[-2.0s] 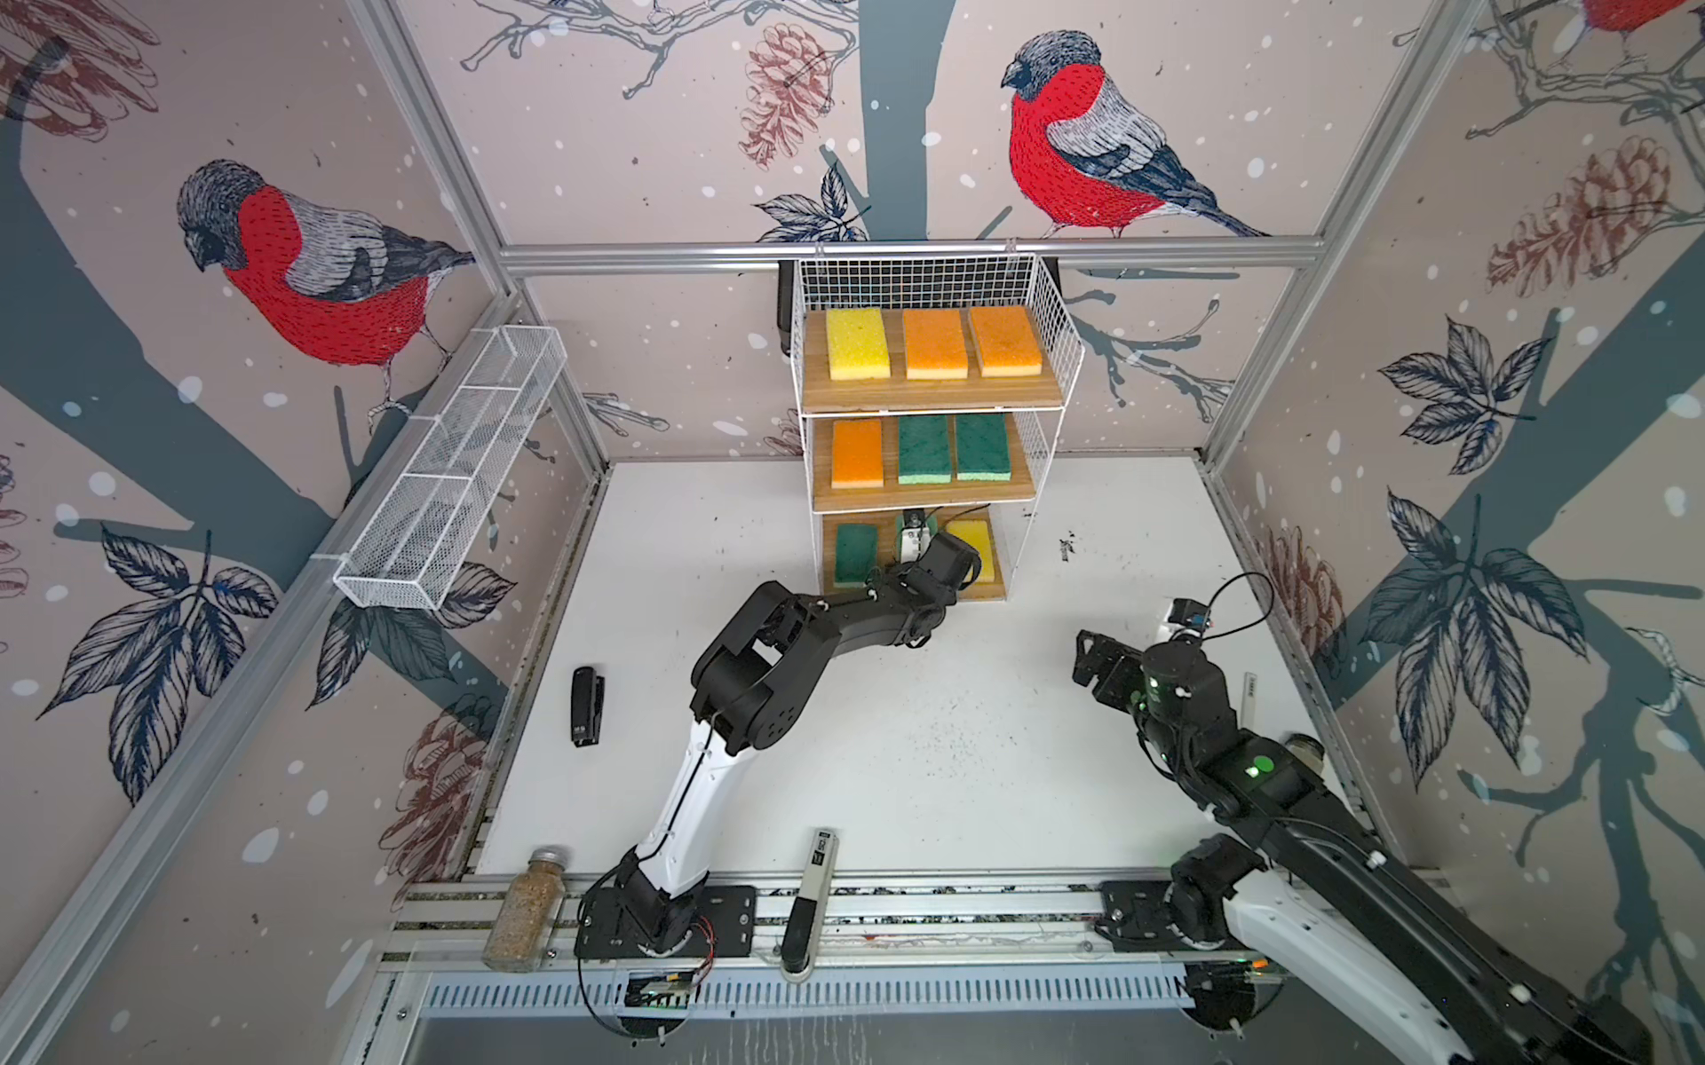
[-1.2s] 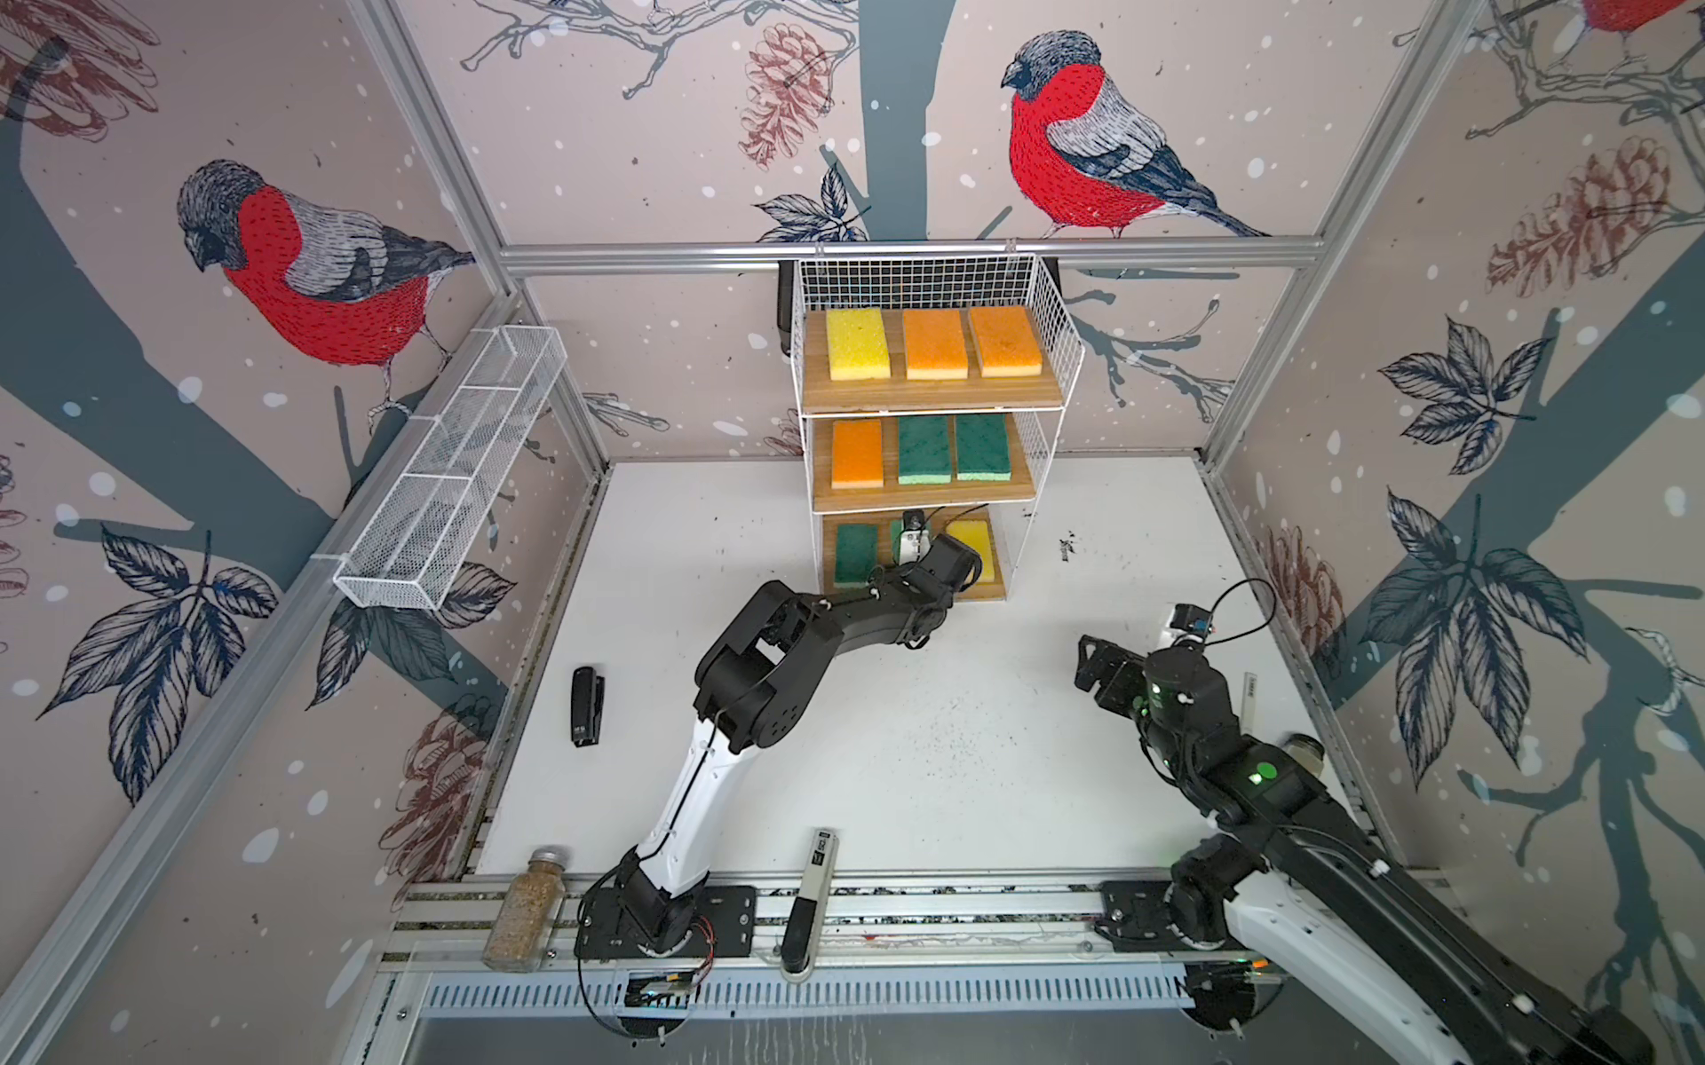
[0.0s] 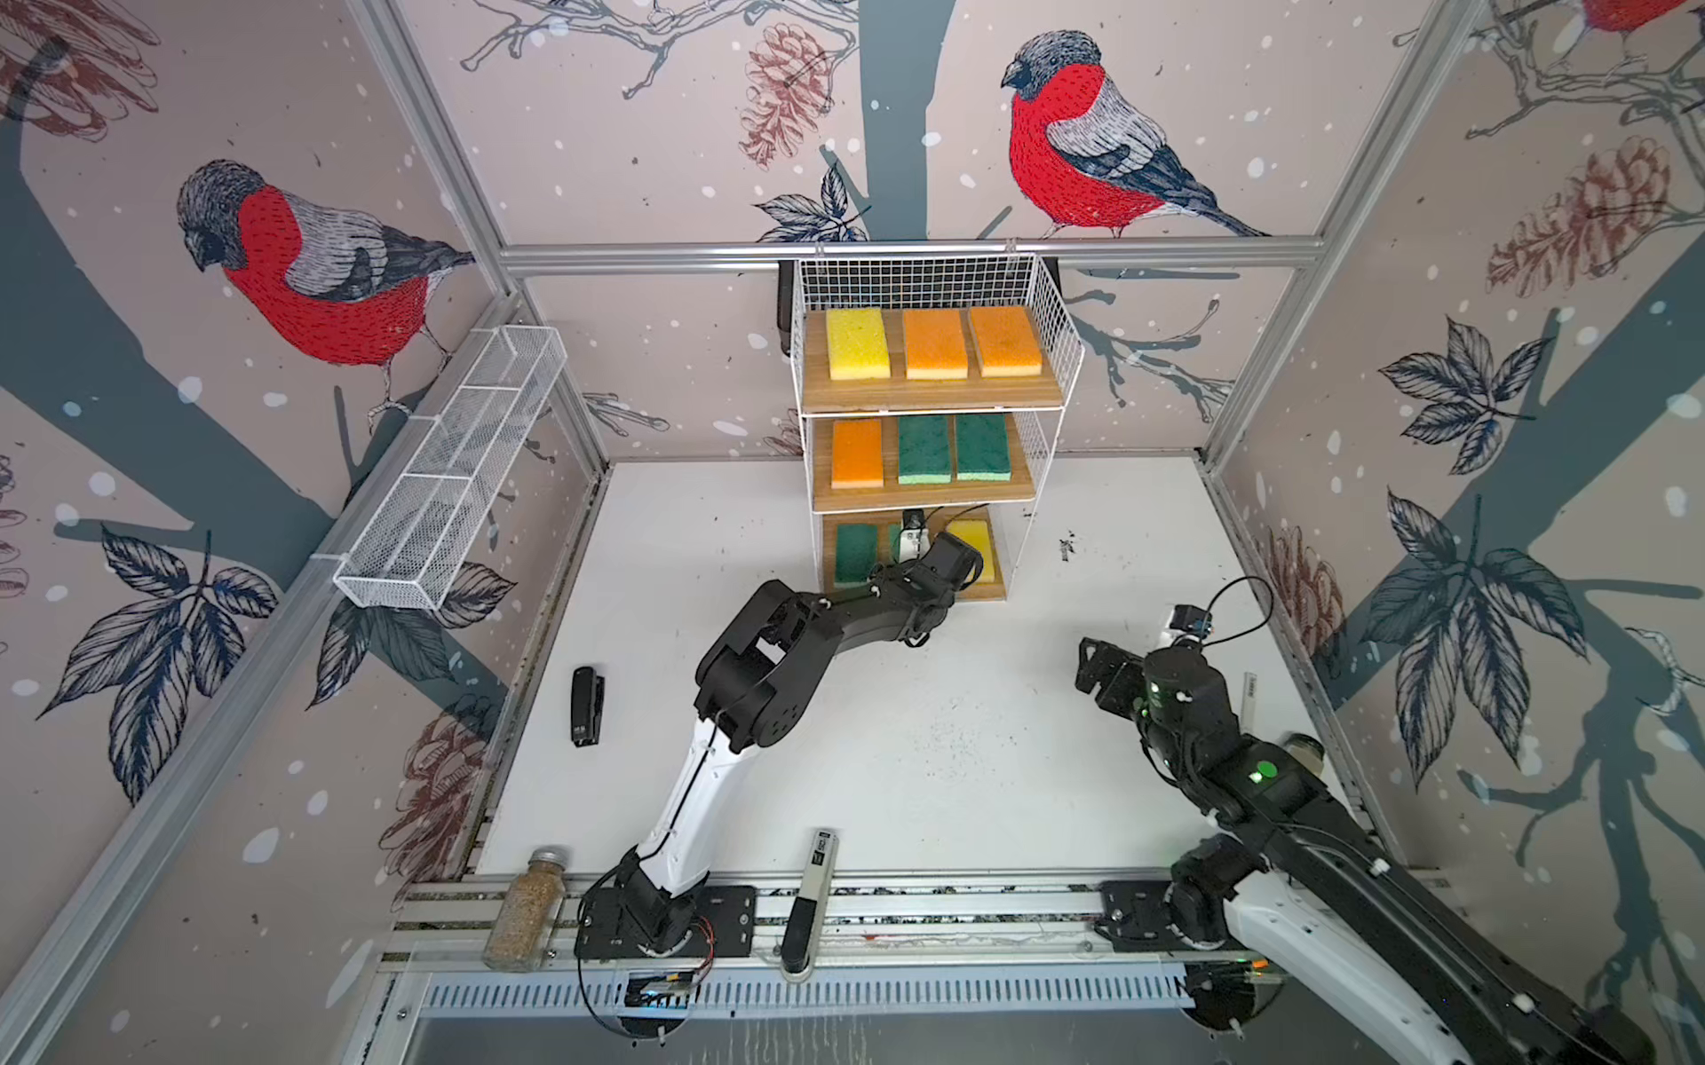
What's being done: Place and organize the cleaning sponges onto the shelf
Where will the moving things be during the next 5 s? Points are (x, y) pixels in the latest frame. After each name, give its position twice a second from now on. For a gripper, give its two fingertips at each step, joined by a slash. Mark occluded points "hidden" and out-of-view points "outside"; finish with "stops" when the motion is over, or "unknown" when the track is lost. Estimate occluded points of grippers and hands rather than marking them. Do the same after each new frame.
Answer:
robot's left gripper: (893, 574)/(933, 572) (891, 575)/(933, 573) (892, 575)/(931, 573) (892, 576)/(931, 573) (894, 576)/(932, 573) (893, 575)/(933, 574) (890, 577)/(933, 575) (889, 578)/(933, 576) (890, 582)/(934, 580) (886, 590)/(930, 586) (904, 638)/(916, 638)

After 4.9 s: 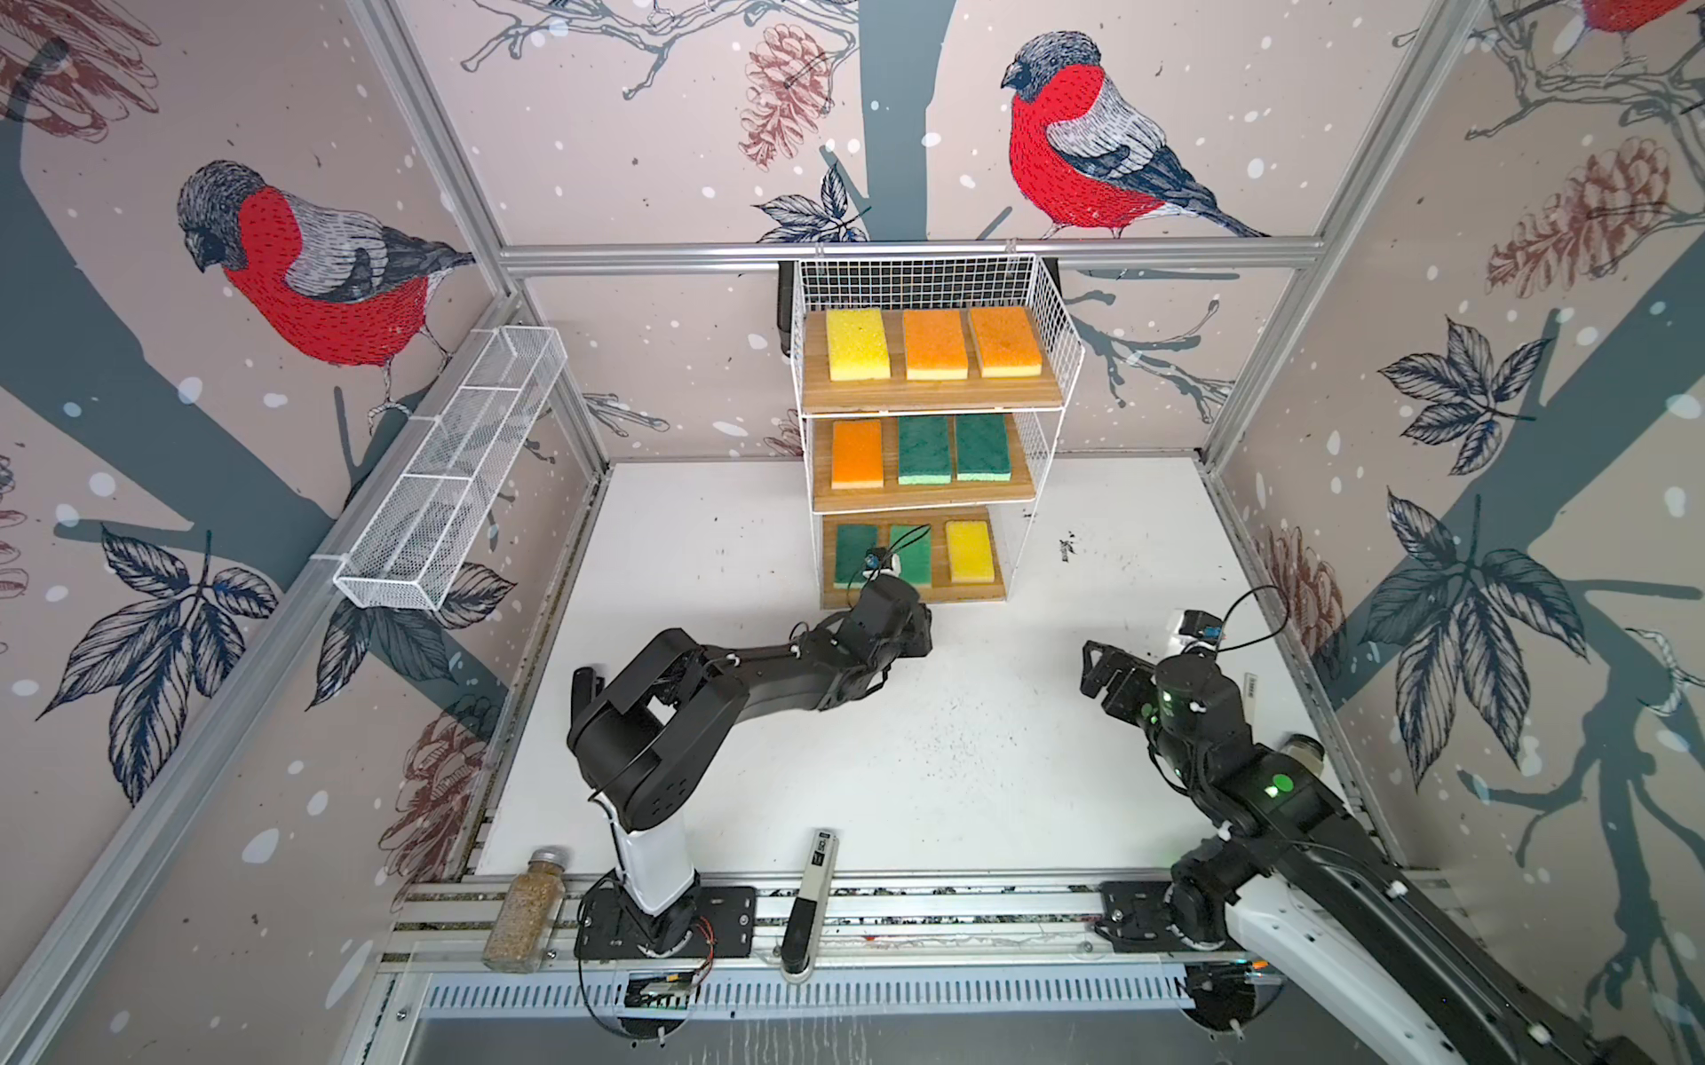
robot's left gripper: (899, 619)/(928, 617) (916, 630)/(918, 630) (909, 615)/(913, 614) (909, 605)/(914, 604) (912, 599)/(917, 598) (912, 596)/(918, 595) (904, 599)/(910, 597) (911, 588)/(917, 587) stops

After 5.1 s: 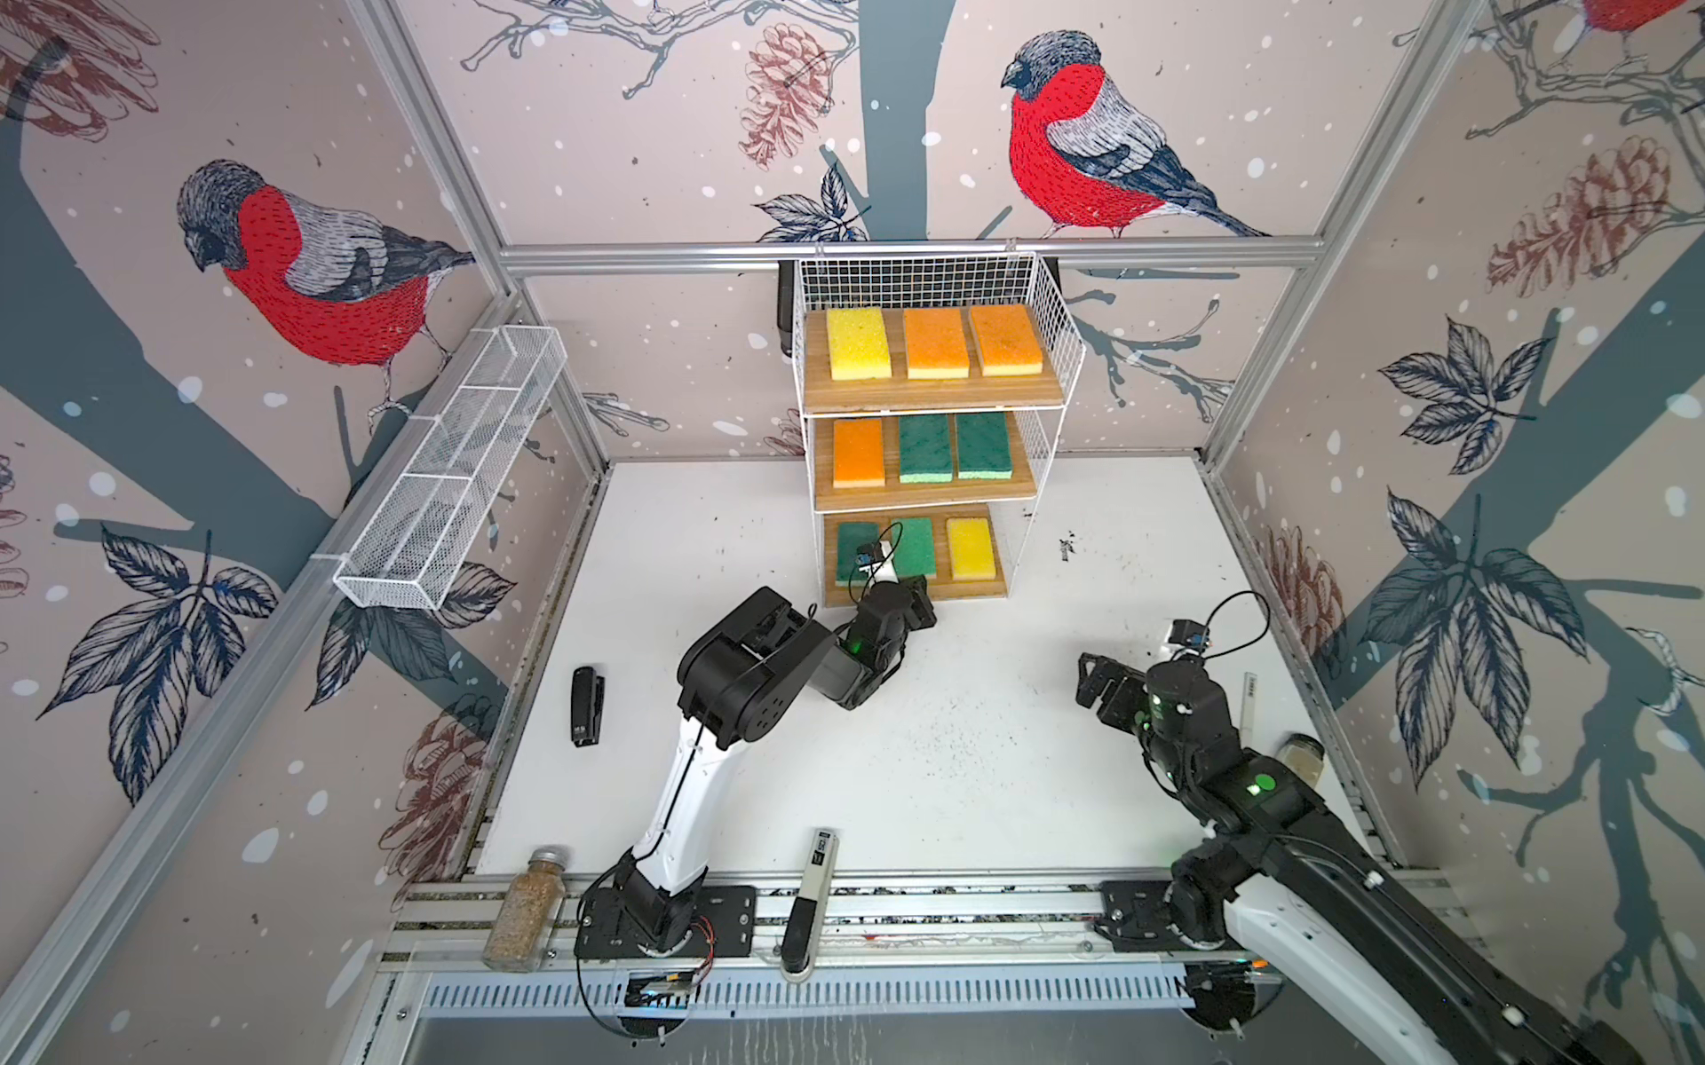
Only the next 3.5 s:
robot's left gripper: (918, 581)/(925, 579) (908, 585)/(918, 584) (872, 590)/(889, 590) (787, 605)/(826, 603) (679, 632)/(731, 615) (612, 640)/(676, 606) (613, 637)/(675, 607) (642, 624)/(707, 611)
robot's right gripper: (1083, 658)/(1144, 682) (1083, 658)/(1143, 682) (1077, 642)/(1137, 666) (1082, 618)/(1147, 646) (1108, 582)/(1175, 614) (1165, 574)/(1230, 611) (1171, 586)/(1236, 619) (1136, 582)/(1202, 601)

